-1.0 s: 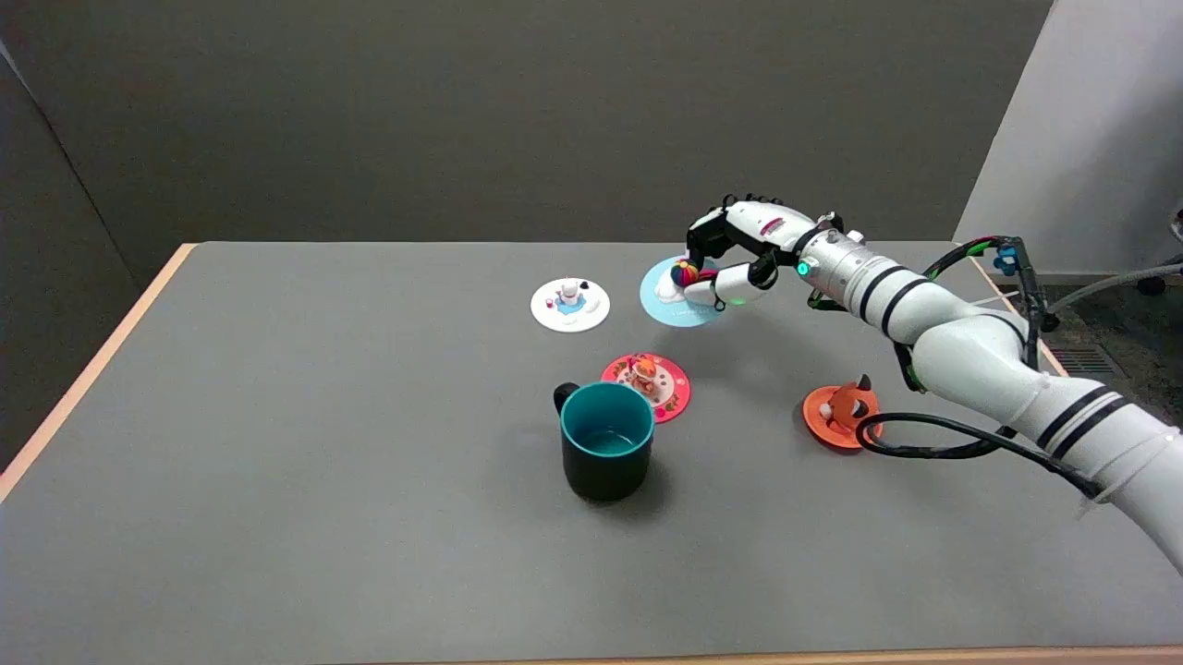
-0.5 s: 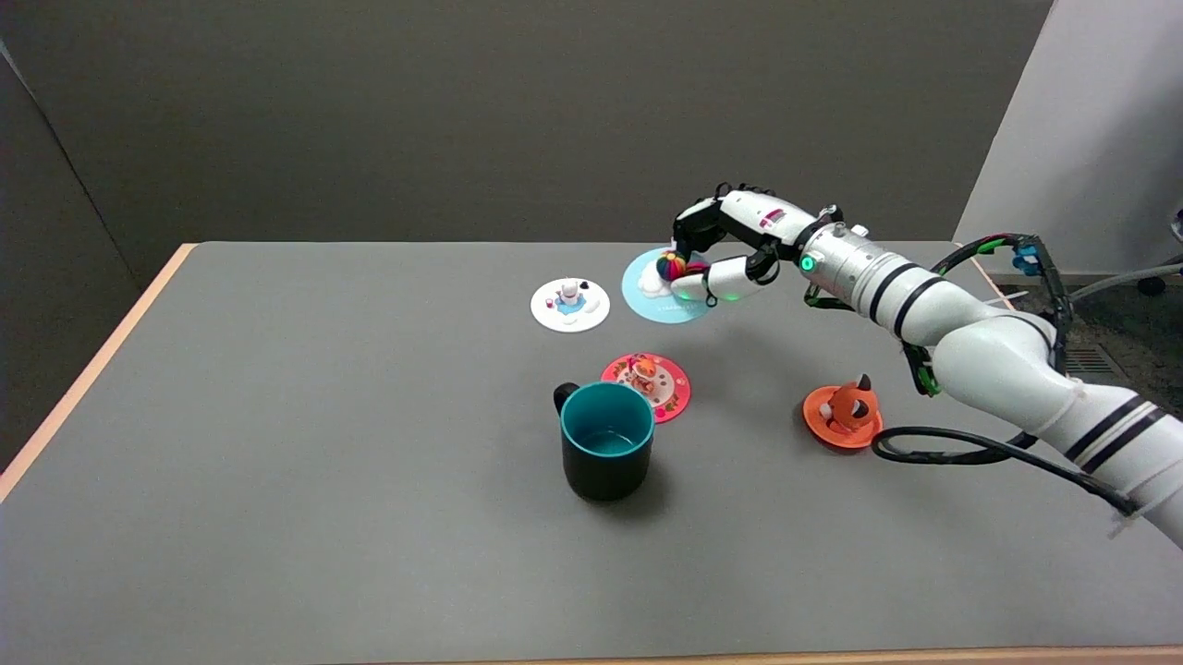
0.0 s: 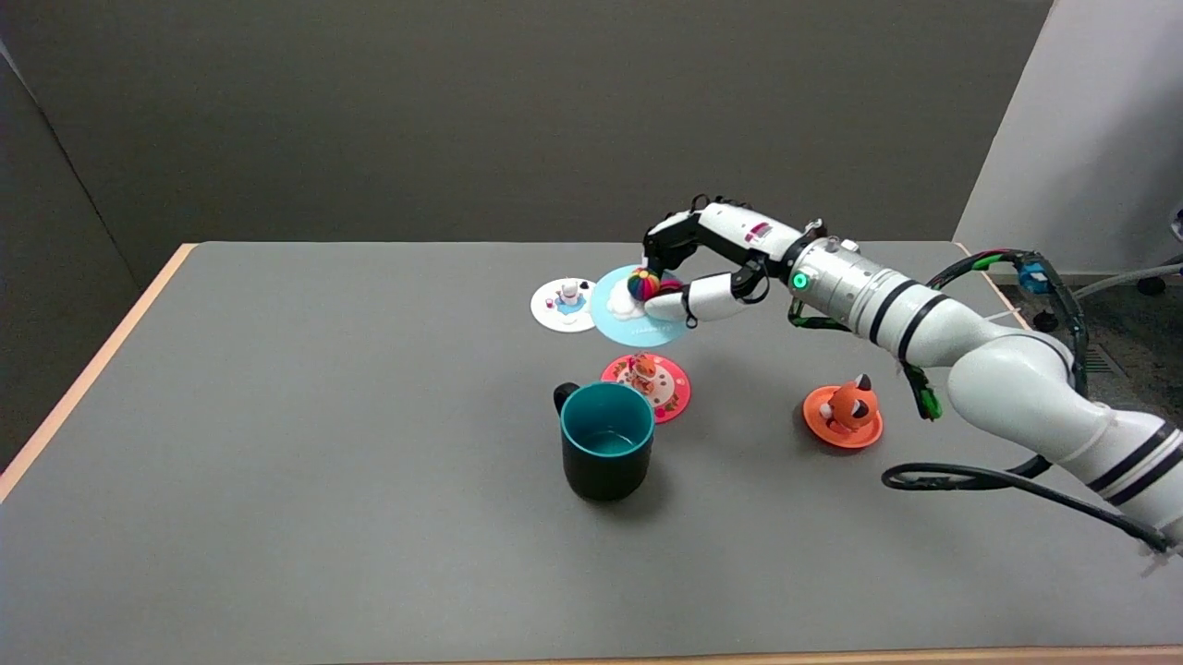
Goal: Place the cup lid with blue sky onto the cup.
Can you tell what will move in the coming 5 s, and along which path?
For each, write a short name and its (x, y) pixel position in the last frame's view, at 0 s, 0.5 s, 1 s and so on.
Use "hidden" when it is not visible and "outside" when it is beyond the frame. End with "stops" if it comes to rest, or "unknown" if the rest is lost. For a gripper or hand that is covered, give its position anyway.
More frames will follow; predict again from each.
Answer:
light blue lid with rainbow balloon: (640, 305) (612, 321) (597, 347) (595, 373) (604, 392) (610, 400) (609, 405) stops
robot's hand: (683, 274) (657, 289) (641, 314) (635, 339) (645, 356) (651, 365) (651, 371) stops

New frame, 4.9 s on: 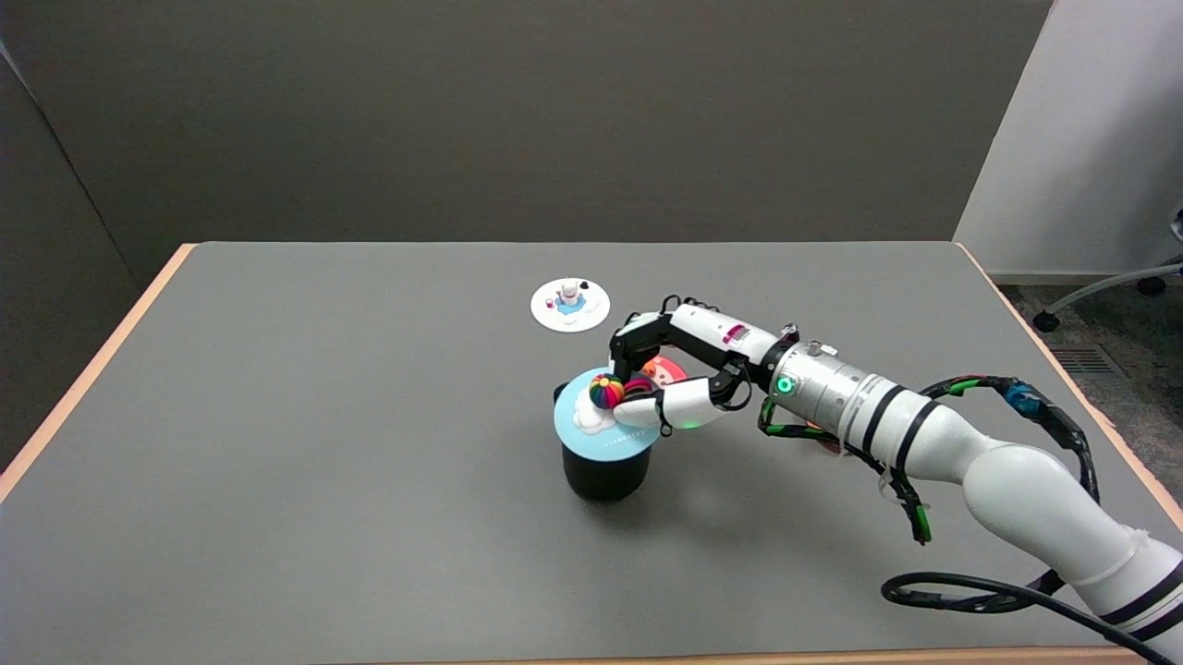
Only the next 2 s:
robot's hand: (647, 378) (651, 377) (650, 370) (653, 364) (676, 326)

